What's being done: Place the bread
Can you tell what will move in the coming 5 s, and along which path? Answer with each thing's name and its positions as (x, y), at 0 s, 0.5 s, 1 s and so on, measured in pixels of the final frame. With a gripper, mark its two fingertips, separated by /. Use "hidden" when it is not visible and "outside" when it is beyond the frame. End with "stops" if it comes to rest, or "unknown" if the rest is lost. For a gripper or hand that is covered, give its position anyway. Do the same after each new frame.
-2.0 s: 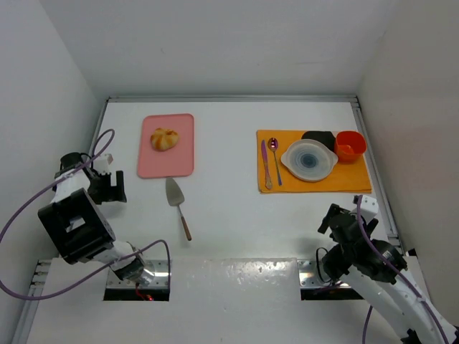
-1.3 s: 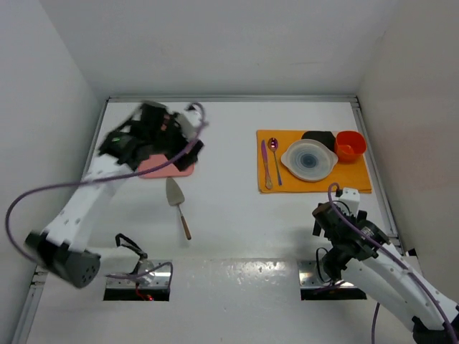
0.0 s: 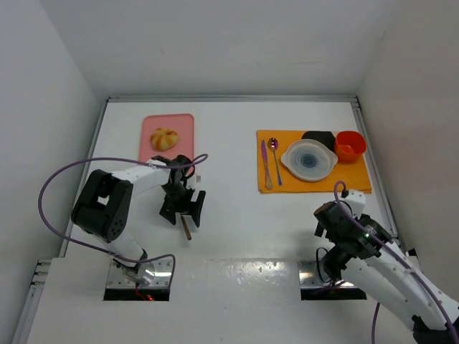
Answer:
cake server with wooden handle: (177, 203) (182, 203) (189, 206) (191, 197) (196, 171) (194, 148) (143, 133) (125, 133) (136, 132) (141, 139) (141, 145)
robot's left gripper: (176, 225)/(198, 226) (184, 224)/(191, 225) (184, 226)/(186, 226) (188, 220)/(190, 220) (190, 197)/(192, 198) (185, 169)/(186, 170) (130, 152)/(132, 153) (105, 149)/(107, 151) (112, 141)/(113, 143) (113, 145)/(114, 147) (109, 147)/(110, 149)
robot's right gripper: (324, 228)/(348, 235) (327, 227)/(350, 235) (329, 228)/(352, 236) (329, 228)/(351, 235) (313, 214)/(333, 217) (279, 195)/(297, 193) (206, 151)/(220, 149) (191, 156)/(200, 156) (196, 156)/(198, 156) (194, 160)/(194, 160) (192, 163)/(192, 163)

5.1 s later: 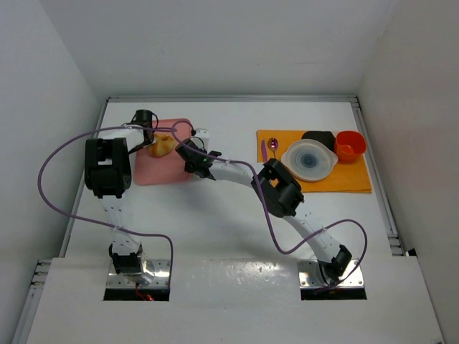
round bread roll: (162, 145) (166, 154) (171, 168) (172, 171) (174, 170) (176, 169) (174, 164) (170, 158) (168, 149) (168, 143) (179, 134)
cake server with wooden handle: (141, 147) (141, 152) (142, 164) (142, 169) (151, 169) (158, 170) (157, 168) (153, 164) (152, 159) (150, 154) (160, 145)
robot's left gripper: (109, 150)/(110, 152) (114, 158)/(114, 160) (114, 166)/(115, 168) (110, 168)/(110, 170) (125, 168)/(125, 170) (136, 178)/(136, 179) (141, 177)/(141, 178) (138, 176)/(139, 177) (139, 172)/(140, 173) (141, 166)/(142, 167) (143, 150)/(144, 151)
robot's right gripper: (192, 163)/(192, 163) (191, 165)/(191, 165) (192, 165)/(192, 165) (193, 165)/(193, 165) (193, 165)/(193, 165) (195, 164)/(195, 164) (195, 164)/(195, 164) (194, 164)/(194, 164) (191, 163)/(191, 163) (187, 162)/(192, 163) (201, 153)/(213, 153)

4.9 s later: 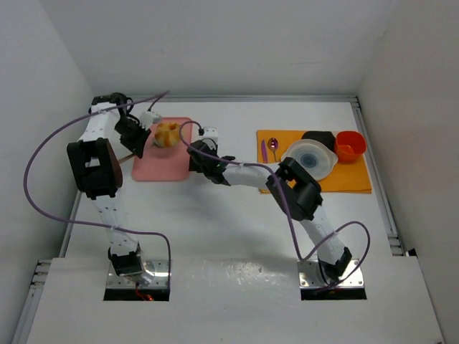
round bread roll: (167, 135) (213, 130) (276, 144) (295, 142) (306, 155) (311, 160) (307, 158) stops
cake server with wooden handle: (149, 147) (193, 140) (255, 151) (274, 151) (285, 145) (290, 136) (277, 124) (217, 133) (216, 161) (216, 174) (216, 174)
robot's left gripper: (141, 157)/(142, 158) (179, 147)/(180, 149) (241, 157)/(241, 159) (263, 156)/(264, 157) (274, 162)/(275, 164) (272, 151)/(273, 153) (258, 130)/(259, 132) (206, 158)/(208, 159) (206, 187)/(210, 189) (201, 169)/(216, 174) (104, 148)/(129, 144)
robot's right gripper: (194, 159)/(204, 160) (259, 149)/(272, 151) (311, 189)/(323, 194) (324, 203)/(336, 208) (331, 207)/(341, 212) (332, 209)/(342, 214) (328, 211)/(338, 215) (322, 214)/(331, 218) (322, 219)/(337, 227) (320, 215)/(343, 228) (325, 220)/(350, 232)

